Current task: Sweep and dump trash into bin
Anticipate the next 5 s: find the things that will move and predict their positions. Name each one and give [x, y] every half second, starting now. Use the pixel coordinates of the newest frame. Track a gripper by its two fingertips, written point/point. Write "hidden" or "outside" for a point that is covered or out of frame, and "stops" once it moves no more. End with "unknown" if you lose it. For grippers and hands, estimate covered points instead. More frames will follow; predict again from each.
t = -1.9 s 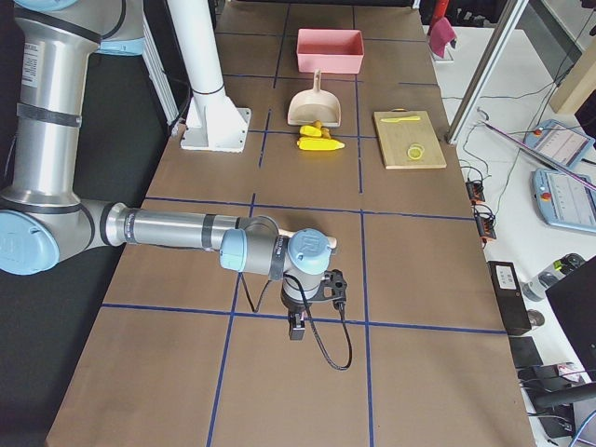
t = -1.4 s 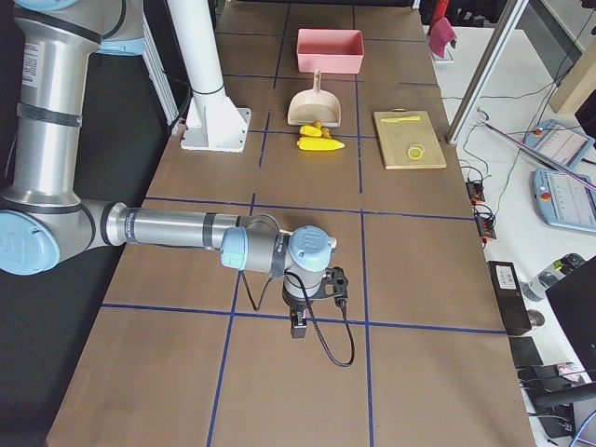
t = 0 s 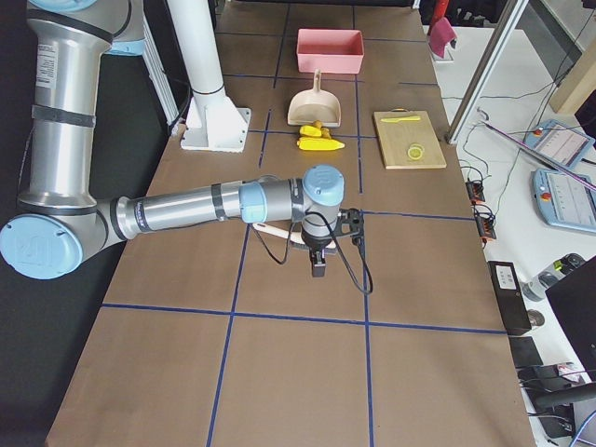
robot's left gripper: outside/[328, 3] outside/[328, 3] outside/[328, 4] outside/[328, 4] outside/[328, 4] outside/[328, 4] outside/[333, 5] [344, 2]/[337, 9] [347, 8]/[337, 15] [350, 23]/[336, 29] [344, 49]/[327, 52]
robot's right gripper: [310, 220]/[312, 248] [303, 198]/[301, 221] [290, 212]/[287, 234] [283, 224]/[280, 245] [281, 234]/[279, 242] [280, 233]/[279, 239] [280, 230]/[280, 237] stops

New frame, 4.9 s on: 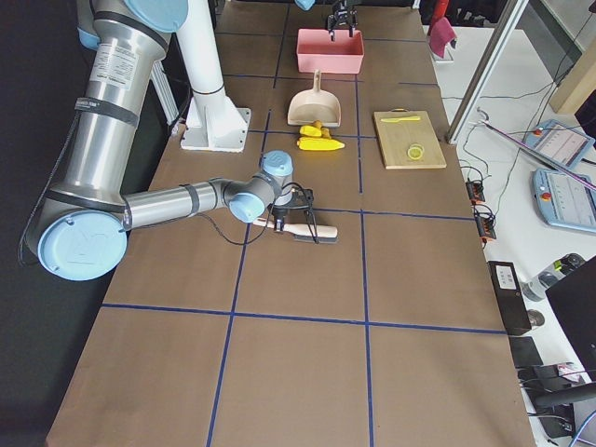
robot's left gripper: [347, 42]/[331, 46] [337, 63]/[319, 65] [331, 71]/[312, 72] [328, 78]/[310, 78] [329, 81]/[310, 81] [329, 85]/[311, 85] [326, 92]/[308, 93] [322, 96]/[305, 96] [317, 98]/[311, 98] stops

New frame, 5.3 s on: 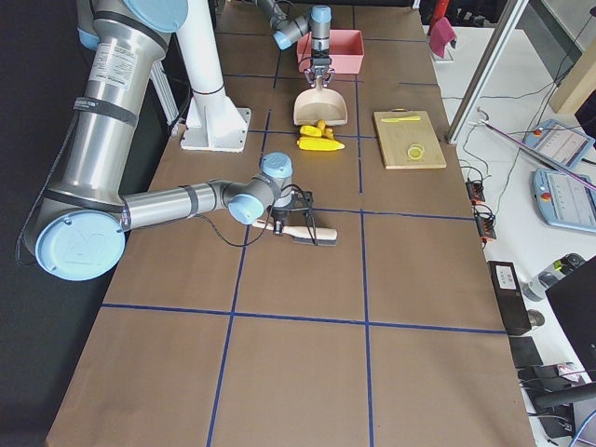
beige hand brush with dark bristles: [299, 232] [299, 232] [299, 232] [299, 226] [295, 199] [291, 171] [290, 154] [293, 152] [295, 150] [298, 148] [300, 146]
robot's right gripper: [281, 230]/[280, 236] [281, 230]/[280, 236] [281, 229]/[280, 235] [280, 218]/[279, 224] [276, 184]/[275, 190] [272, 157]/[271, 162] [271, 147]/[270, 152] [272, 143]/[271, 148] [278, 143]/[277, 148] [282, 146]/[281, 151] [285, 145]/[284, 149]

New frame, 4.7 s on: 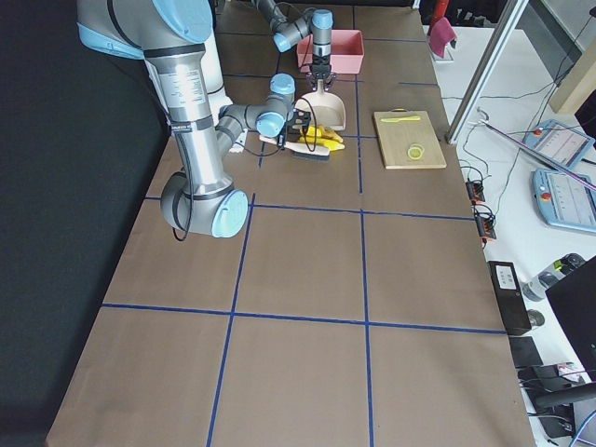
beige hand brush with dark bristles: [299, 147] [300, 145] [301, 142] [301, 138] [302, 134] [303, 128] [304, 123] [305, 118] stops
yellow toy corn cob: [320, 144] [321, 143] [322, 140] [322, 136] [322, 132] [322, 126] [322, 119] [322, 115] stops
yellow oval toy vegetable: [310, 131] [310, 131] [310, 129] [310, 125] [309, 121] [311, 116] [312, 111] [315, 107] stops
orange-tan toy ginger root: [330, 134] [330, 134] [331, 133] [333, 131] [335, 129] [335, 123] [334, 116] [334, 112] stops
robot's right gripper: [283, 145]/[283, 150] [285, 143]/[285, 148] [286, 139]/[285, 144] [287, 135]/[286, 140] [287, 132]/[286, 137] [288, 127]/[288, 132] [289, 122]/[288, 127] [290, 117]/[290, 121] stops

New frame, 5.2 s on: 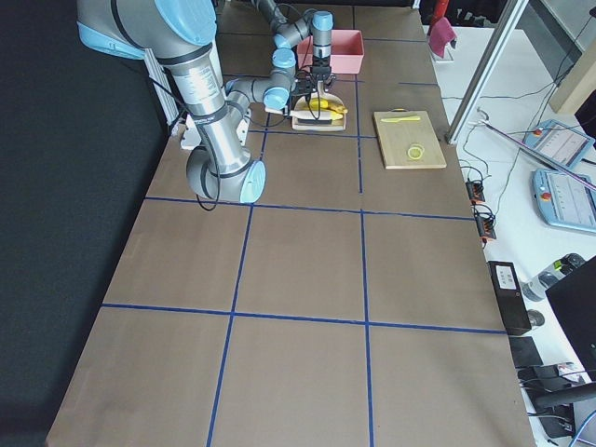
beige hand brush with dark bristles: [302, 115] [299, 120] [299, 126] [300, 131] [302, 136] [304, 141] stops
beige dustpan: [319, 109] [319, 109] [319, 109] [320, 108] [323, 104] [327, 100] [331, 86] [335, 68] [340, 44] [344, 21] [345, 21]
yellow toy corn cob: [321, 114] [320, 114] [320, 114] [321, 114] [324, 109] [328, 105] [331, 91] [334, 73] [339, 49] [344, 27] [345, 27]
yellow oval toy vegetable: [318, 103] [318, 103] [318, 104] [318, 103] [320, 99] [322, 95] [325, 82] [329, 65] [334, 42] [339, 20] [341, 19]
orange-tan toy ginger root: [335, 108] [335, 108] [335, 108] [336, 107] [339, 102] [342, 97] [346, 84] [350, 66] [354, 42] [358, 20] [358, 20]
robot's left gripper: [322, 100]/[315, 100] [322, 100]/[315, 100] [322, 100]/[315, 100] [322, 100]/[315, 100] [323, 98]/[316, 99] [325, 96]/[318, 96] [327, 84]/[320, 84] [332, 62]/[326, 62] [338, 38]/[332, 38] [337, 23]/[331, 24] [342, 14]/[336, 16]
robot's right gripper: [288, 114]/[288, 119] [284, 118]/[284, 123] [280, 121]/[280, 126] [285, 132]/[285, 137] [288, 138]/[288, 142] [289, 142]/[290, 146] stops

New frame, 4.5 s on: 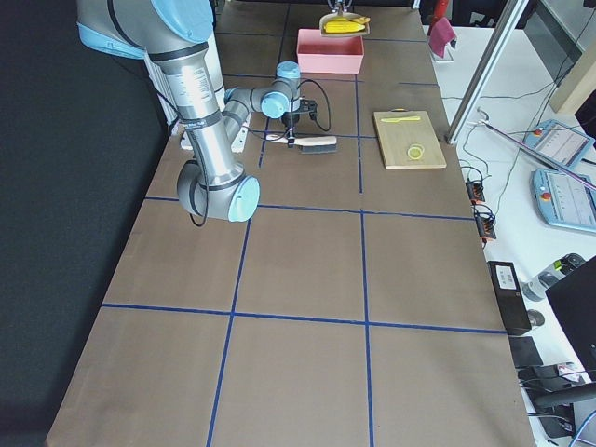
beige dustpan: [344, 21] [345, 21] [347, 21] [348, 20] [349, 20] [349, 20] [349, 17] [349, 12] [348, 8] [346, 4] [348, 10]
yellow toy corn cob: [344, 27] [345, 27] [347, 27] [348, 27] [321, 48] hidden hidden hidden hidden hidden hidden
yellow oval toy vegetable: [339, 20] [341, 20] [343, 19] [345, 18] [346, 18] [345, 20] [342, 18] [339, 16] [328, 26] [314, 41] [311, 45]
orange-tan toy ginger root: [358, 20] [358, 20] [358, 20] [358, 20] [346, 29] [334, 36] hidden hidden hidden hidden hidden
robot's left gripper: [337, 25]/[331, 25] [342, 15]/[336, 16] [346, 15]/[340, 17] [348, 15]/[342, 16] [351, 14]/[346, 15] [353, 14]/[347, 15] [351, 11]/[345, 12] [349, 1]/[343, 2] outside outside outside

